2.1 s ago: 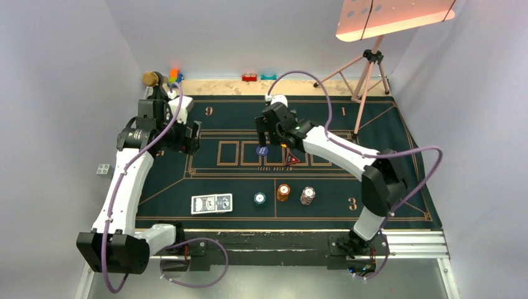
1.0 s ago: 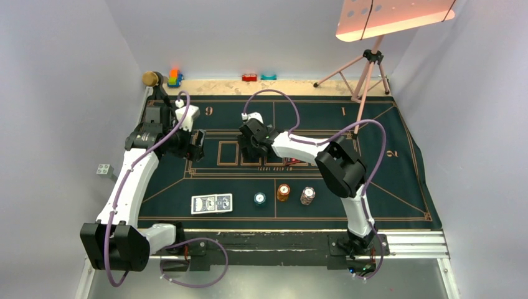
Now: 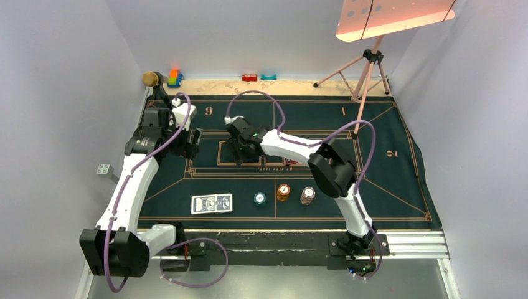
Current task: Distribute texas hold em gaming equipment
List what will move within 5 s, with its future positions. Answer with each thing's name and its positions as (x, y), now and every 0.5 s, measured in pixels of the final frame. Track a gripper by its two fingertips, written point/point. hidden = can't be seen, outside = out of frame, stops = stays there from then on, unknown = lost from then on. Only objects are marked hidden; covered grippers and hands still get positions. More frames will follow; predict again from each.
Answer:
blue round button: hidden hidden hidden (262, 150) hidden hidden hidden (217, 167) stops
robot's right gripper: (238, 162)/(250, 156) (223, 176)/(235, 168) (234, 158)/(250, 150) (258, 152)/(276, 147) (255, 153)/(272, 148) (248, 155)/(258, 151) (216, 167)/(225, 163) (220, 160)/(238, 154) (275, 141)/(295, 140) (280, 149)/(296, 148) (278, 141)/(285, 140)

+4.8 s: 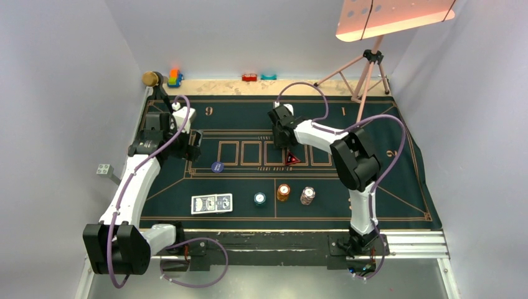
red triangular marker: (291, 159) (291, 159) (291, 159) (291, 159) (306, 168) (325, 179) hidden hidden hidden hidden hidden
robot's right gripper: (280, 145)/(289, 144) (272, 129)/(278, 128) (275, 138)/(294, 135) (282, 153)/(301, 151) (295, 160)/(303, 160) (324, 172)/(331, 174) (318, 158)/(338, 162) (256, 178)/(276, 165) (247, 200)/(265, 184) (254, 203)/(265, 193) (255, 201)/(262, 194)

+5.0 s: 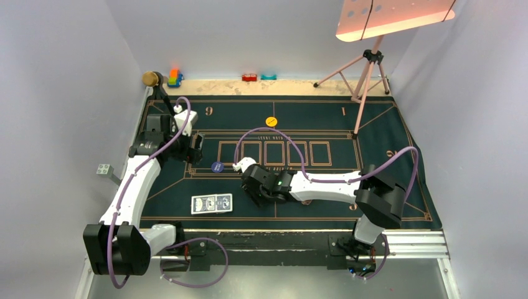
robot's right gripper: (255, 201)/(262, 194) (238, 175)/(245, 169) (229, 173)/(236, 168) (224, 169)/(231, 163) (224, 170)/(233, 163) (226, 168)/(242, 156) (244, 195)/(260, 180) (253, 201)/(266, 189) (256, 198)/(263, 192) (256, 193)/(264, 187) (271, 131)/(280, 129)

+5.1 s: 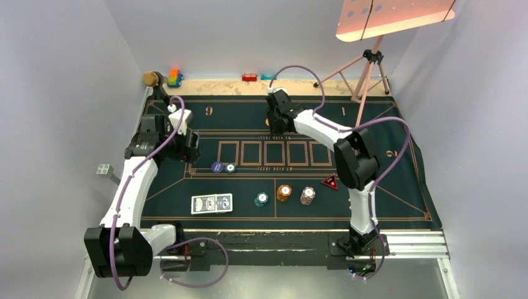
robot's right gripper: (274, 129)/(283, 127) (282, 120)/(290, 119) (278, 121)/(292, 120) (270, 127)/(289, 123) (246, 185)/(263, 172) (250, 205)/(266, 192) (252, 205)/(262, 196) (254, 205)/(263, 198) (257, 205)/(265, 199) (257, 188)/(265, 182) (305, 154)/(314, 154)

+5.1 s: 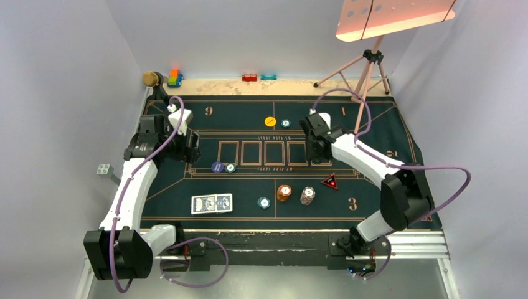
robot's right gripper: (312, 157)/(321, 158) (319, 163)/(328, 164) (318, 164)/(327, 166) (315, 164)/(331, 166) (306, 155)/(326, 157) (271, 182)/(293, 174) (271, 199)/(291, 188) (279, 196)/(288, 192) (277, 190)/(286, 186) (241, 154)/(250, 150) (229, 151)/(237, 148)

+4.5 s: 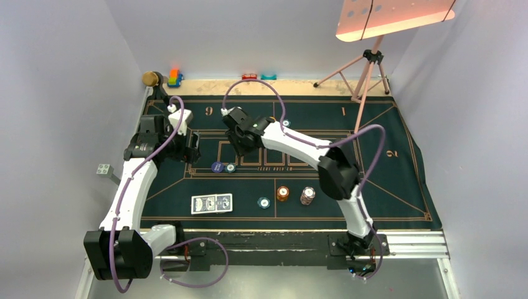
robot's right gripper: (240, 153)/(248, 149) (229, 152)/(237, 148) (221, 157)/(236, 150) (236, 151)/(255, 143) (268, 190)/(288, 180) (275, 196)/(290, 188) (277, 193)/(285, 189) (277, 197)/(288, 191) (279, 196)/(287, 192) (276, 179)/(285, 175) (275, 138)/(284, 136)

